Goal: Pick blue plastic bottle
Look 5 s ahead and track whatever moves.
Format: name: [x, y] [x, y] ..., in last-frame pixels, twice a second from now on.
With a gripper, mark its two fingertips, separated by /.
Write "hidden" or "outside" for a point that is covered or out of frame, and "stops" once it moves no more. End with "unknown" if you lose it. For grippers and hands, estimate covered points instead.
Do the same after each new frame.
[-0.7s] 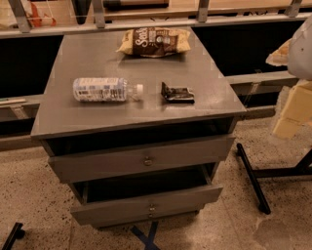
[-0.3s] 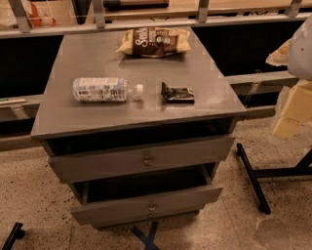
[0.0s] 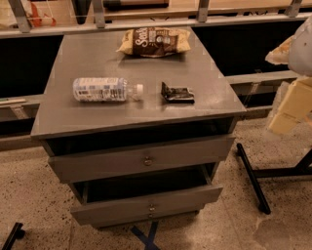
robot gripper: [271, 138]/[268, 121] [248, 113]/[246, 96] [222, 106]/[222, 91] [194, 114]/[195, 100] [183, 121]/[185, 106] [179, 120]/[180, 105] [170, 113]/[171, 100] [158, 105]/[160, 94] [146, 99]/[147, 88] [132, 98]/[133, 86] [120, 99]/[121, 85]

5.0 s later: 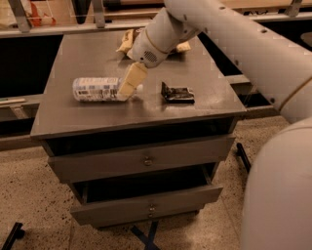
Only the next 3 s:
clear plastic bottle with blue and white label: [107, 90] [107, 90] [107, 90] [108, 84] [113, 71] [123, 67] [136, 62]
robot gripper: [120, 99]/[121, 85] [117, 102]/[119, 87] [115, 105]/[117, 88] [117, 94]/[119, 82] [121, 83]/[123, 70] [132, 79]/[134, 67] [145, 75]/[146, 62]

